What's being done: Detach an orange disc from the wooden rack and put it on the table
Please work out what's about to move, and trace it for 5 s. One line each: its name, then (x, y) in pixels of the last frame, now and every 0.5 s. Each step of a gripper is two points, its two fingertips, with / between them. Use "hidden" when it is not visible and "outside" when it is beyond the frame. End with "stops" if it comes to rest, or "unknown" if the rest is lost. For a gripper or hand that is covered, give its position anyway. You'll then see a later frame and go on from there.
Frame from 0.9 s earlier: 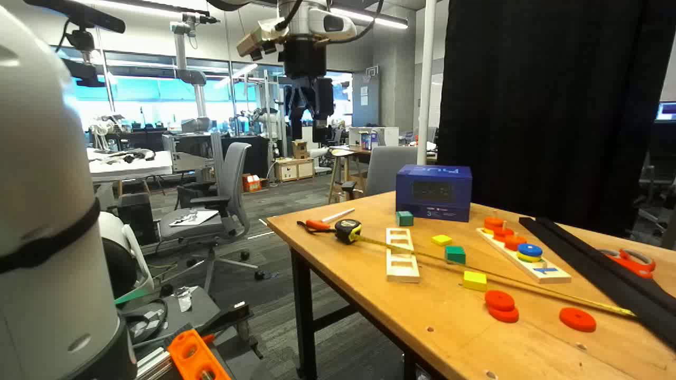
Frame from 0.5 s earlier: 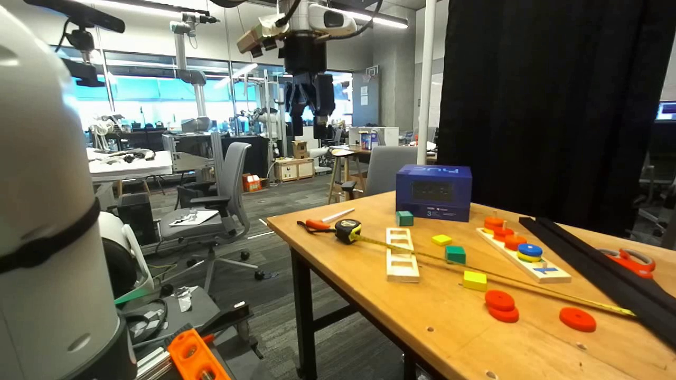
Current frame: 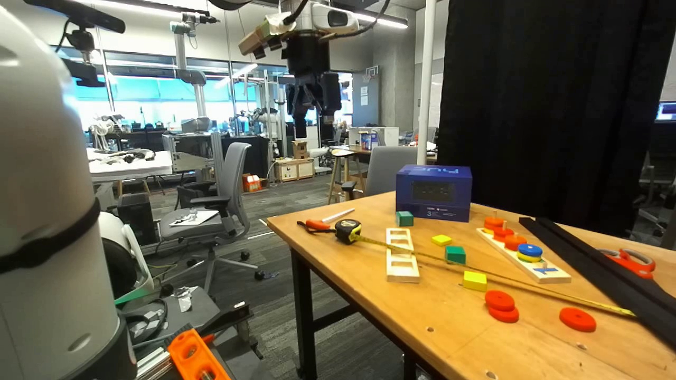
gripper: (328, 137)/(304, 137) (357, 111)/(320, 122) (390, 120)/(347, 130) (436, 158)/(395, 165) (460, 187)/(424, 192) (479, 200)/(444, 204) (497, 204)/(462, 208) (509, 209)/(475, 213) (518, 215)/(484, 218) stops

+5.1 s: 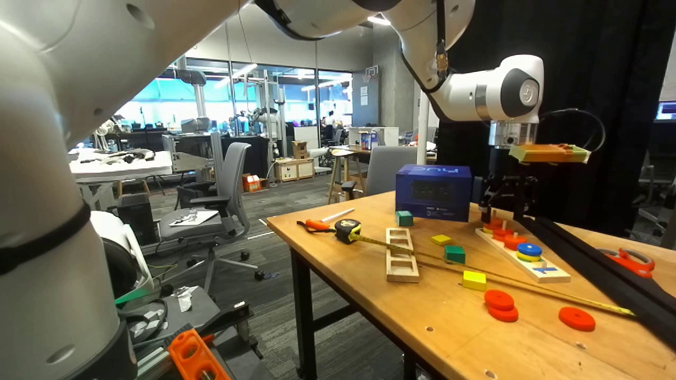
orange disc: (493, 223) (498, 219) (503, 216) (508, 201) (524, 193) (524, 220) (516, 246) (507, 271) stops
gripper: (518, 221)/(487, 222) (511, 223)/(496, 224) (512, 221)/(497, 222) (517, 204)/(502, 206) (533, 193)/(515, 194) (540, 223)/(517, 222) (522, 262)/(498, 258) (517, 280)/(492, 274) (529, 283)/(482, 271) (541, 262)/(481, 248) (522, 191)/(457, 179)

